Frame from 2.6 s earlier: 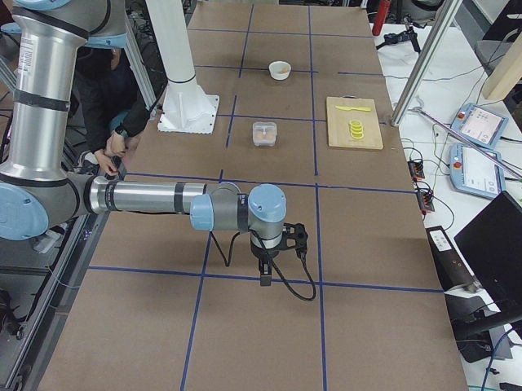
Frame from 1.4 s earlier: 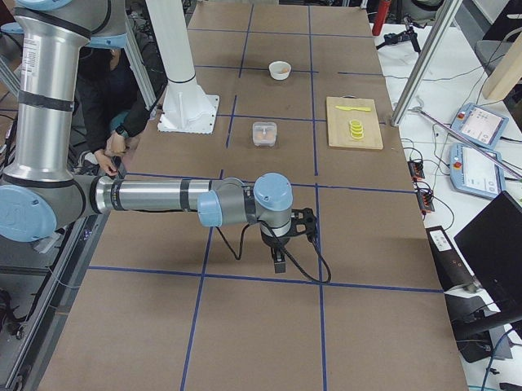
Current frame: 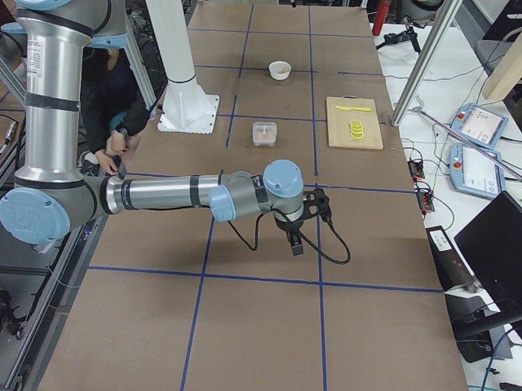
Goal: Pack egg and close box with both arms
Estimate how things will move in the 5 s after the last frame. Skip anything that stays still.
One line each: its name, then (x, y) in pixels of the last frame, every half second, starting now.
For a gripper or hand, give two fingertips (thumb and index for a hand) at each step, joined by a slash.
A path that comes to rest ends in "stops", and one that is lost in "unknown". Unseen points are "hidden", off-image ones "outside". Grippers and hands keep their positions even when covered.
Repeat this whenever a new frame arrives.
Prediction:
hand on the left: (116, 168)/(114, 173) (115, 167)/(114, 173) (115, 167)/(114, 173) (115, 167)/(113, 173) (115, 167)/(113, 173) (115, 167)/(113, 173) (115, 167)/(113, 173) (115, 167)/(113, 173) (115, 157)/(116, 164) (116, 139)/(122, 148) (117, 123)/(127, 133)
hand on the right: (109, 148)/(113, 155) (112, 115)/(110, 122) (115, 82)/(107, 89) (117, 67)/(106, 74) (119, 68)/(106, 75) (121, 69)/(107, 76) (121, 70)/(108, 77) (121, 71)/(108, 78) (121, 83)/(109, 90) (120, 104)/(109, 111) (119, 123)/(109, 131)
robot's left gripper: (303, 8)/(293, 11) (297, 26)/(290, 30) (289, 44)/(288, 46) (283, 58)/(285, 60) (282, 64)/(285, 67) (282, 66)/(284, 70) (281, 69)/(283, 73) stops

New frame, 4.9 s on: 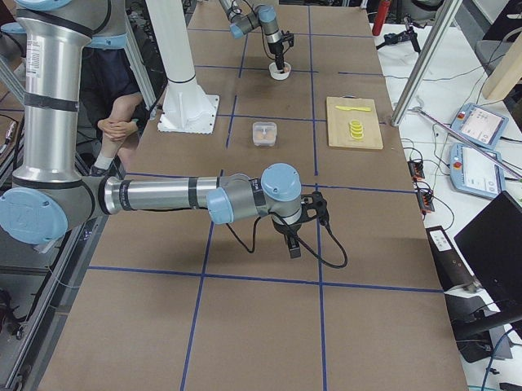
robot's left gripper: (282, 71)/(281, 77) (282, 71)/(281, 77) (282, 72)/(282, 77) (282, 71)/(281, 76) (280, 70)/(279, 75) (281, 68)/(282, 72) (284, 65)/(288, 68) (283, 67)/(288, 69) (283, 68)/(289, 71) stops

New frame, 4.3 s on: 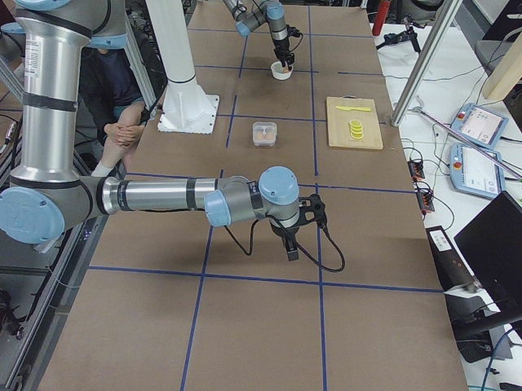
brown egg: (286, 70) (286, 70) (288, 67) (291, 64) (294, 62) (301, 67) (296, 76) (280, 91) (275, 105) (269, 112) (263, 119)
robot's left gripper: (283, 69)/(289, 72) (284, 71)/(289, 74) (284, 72)/(289, 74) (283, 68)/(288, 71) (294, 62)/(298, 64) (308, 64)/(307, 67) (300, 77)/(294, 79) (284, 93)/(274, 96) (278, 107)/(269, 110) (270, 117)/(260, 120) (265, 122)/(256, 125)
robot's right gripper: (285, 228)/(292, 255) (285, 227)/(292, 254) (285, 227)/(293, 254) (285, 227)/(292, 254) (284, 224)/(291, 251) (279, 226)/(285, 254) (277, 228)/(282, 256) stops

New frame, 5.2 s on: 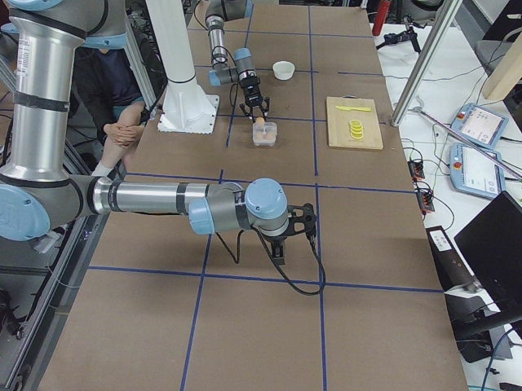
robot's left gripper: (264, 124)/(254, 126) (263, 124)/(254, 127) (263, 124)/(253, 127) (263, 125)/(252, 128) (264, 124)/(251, 128) (268, 119)/(252, 122) (279, 98)/(260, 103) (304, 69)/(289, 76) (321, 30)/(311, 38) (319, 6)/(313, 16) outside/(300, 4)

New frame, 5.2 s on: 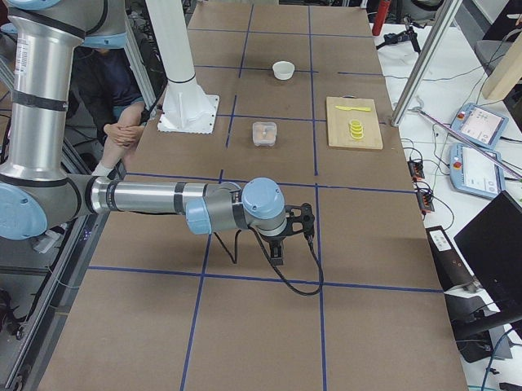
robot's right gripper: (277, 228)/(280, 257) (280, 206)/(281, 234) (276, 172)/(275, 196) (273, 145)/(272, 165) (267, 127)/(266, 145) (267, 123)/(266, 141) (271, 127)/(268, 145) (277, 157)/(276, 175) (274, 222)/(280, 245) (266, 244)/(271, 271) (254, 254)/(257, 283)

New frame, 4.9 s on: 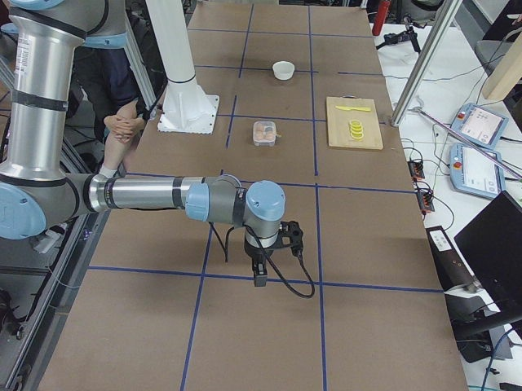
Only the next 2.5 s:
hand on the left: (122, 119)/(133, 128) (127, 122)/(135, 132) (132, 126)/(137, 135) (137, 129)/(139, 139) outside outside
hand on the right: (124, 120)/(114, 128) (128, 122)/(121, 130) (132, 124)/(128, 132) (136, 126)/(135, 134) (124, 137)/(126, 146) (116, 144)/(120, 154)

